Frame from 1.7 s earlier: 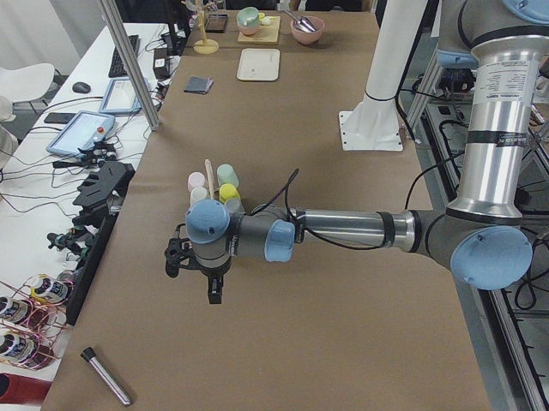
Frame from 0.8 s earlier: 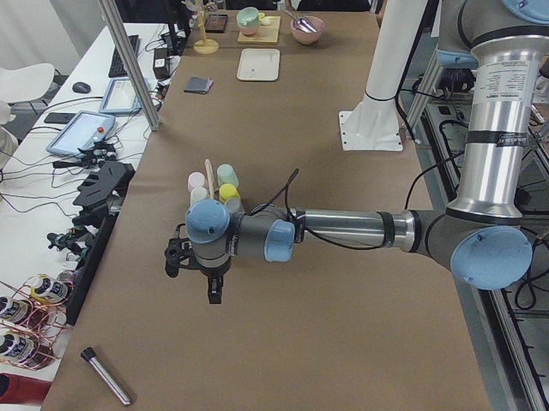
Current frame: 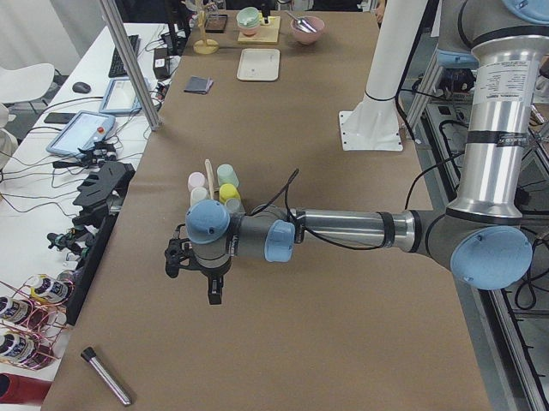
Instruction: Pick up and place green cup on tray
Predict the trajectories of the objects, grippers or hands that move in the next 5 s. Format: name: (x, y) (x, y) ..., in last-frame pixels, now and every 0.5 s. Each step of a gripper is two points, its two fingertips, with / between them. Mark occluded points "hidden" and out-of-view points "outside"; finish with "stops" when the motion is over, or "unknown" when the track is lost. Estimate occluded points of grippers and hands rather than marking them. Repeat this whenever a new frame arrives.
robot's left gripper: (218, 297)/(219, 265) (218, 296)/(219, 265) (218, 296)/(219, 264) (217, 296)/(219, 264) (217, 295)/(219, 264) (214, 289)/(217, 257) (211, 276)/(216, 245) (223, 237)/(234, 212) (237, 204)/(254, 188) (251, 188)/(270, 181) (251, 162)/(273, 166)
robot's right gripper: (268, 23)/(270, 17) (266, 30)/(268, 23) (263, 34)/(265, 27) (261, 40)/(264, 32) (263, 45)/(265, 37) (264, 49)/(266, 43) (265, 52)/(267, 46) (266, 52)/(267, 47) stops

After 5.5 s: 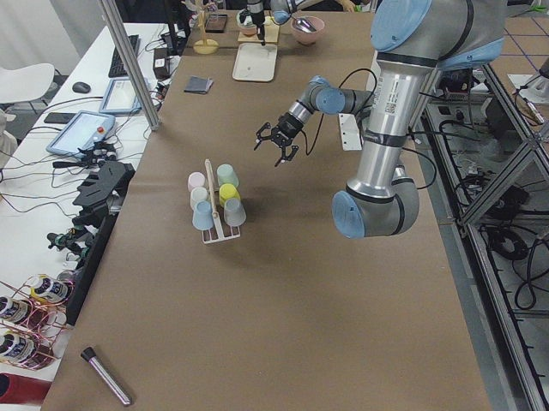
cream tray: (255, 62) (258, 59) (255, 60) (252, 61) (255, 76) (260, 97) (265, 118) (267, 131) (267, 140) stops
robot's left gripper: (254, 152)/(274, 167) (261, 155)/(276, 174) (261, 154)/(273, 174) (256, 156)/(266, 175) (247, 162)/(257, 179) (238, 163)/(248, 180) (230, 166)/(240, 183) (227, 168)/(236, 184) (225, 169)/(235, 184) (222, 170)/(232, 185) (219, 172)/(228, 185)
robot's right gripper: (265, 46)/(265, 46) (268, 40)/(268, 40) (271, 39)/(271, 38) (266, 41)/(266, 41) (263, 60)/(263, 60) (268, 83)/(268, 83) (276, 100)/(276, 99) (279, 109)/(279, 109) (279, 114)/(279, 113) (272, 106)/(273, 101) (264, 84)/(264, 80)

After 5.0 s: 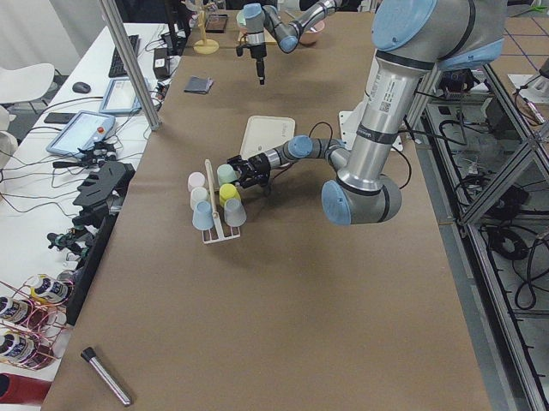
green cup: (227, 176) (227, 166) (227, 154) (229, 139) (230, 123) (240, 115) (250, 110) (258, 113) (262, 117) (263, 122) (264, 126)
robot's left gripper: (219, 172)/(228, 186) (217, 164)/(224, 176) (219, 149)/(227, 163) (218, 126)/(225, 143) (221, 115)/(227, 132) (231, 115)/(242, 124) (242, 109)/(255, 110) (252, 114)/(265, 110) (258, 120)/(270, 114) (258, 125)/(270, 119) (258, 129)/(270, 123)
robot's right gripper: (264, 85)/(264, 80) (262, 63)/(259, 60) (267, 44)/(263, 40) (268, 26)/(266, 21) (271, 17)/(273, 11) (274, 12)/(276, 5) (277, 11)/(278, 4) (277, 10)/(279, 3) stops

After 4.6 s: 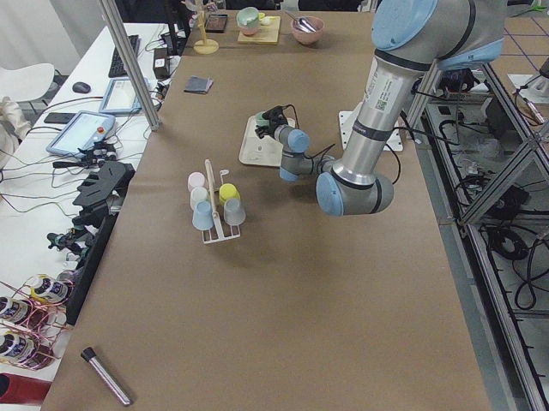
robot's left gripper: (258, 126)/(270, 120) (259, 130)/(270, 123) (259, 128)/(271, 122) (258, 131)/(275, 122) (262, 131)/(278, 122) (261, 116)/(278, 107) (238, 99)/(256, 90) (204, 103)/(221, 94) (169, 120)/(185, 108) (172, 184)/(180, 162) (187, 245)/(189, 218)

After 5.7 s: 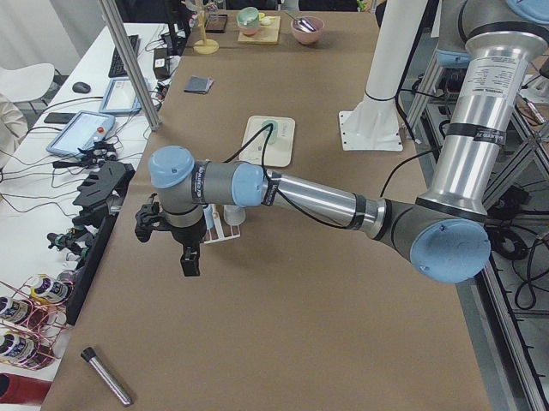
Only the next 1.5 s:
robot's left gripper: (196, 274)/(200, 244) (217, 289)/(217, 258) (231, 310)/(230, 278) (230, 308)/(230, 276)

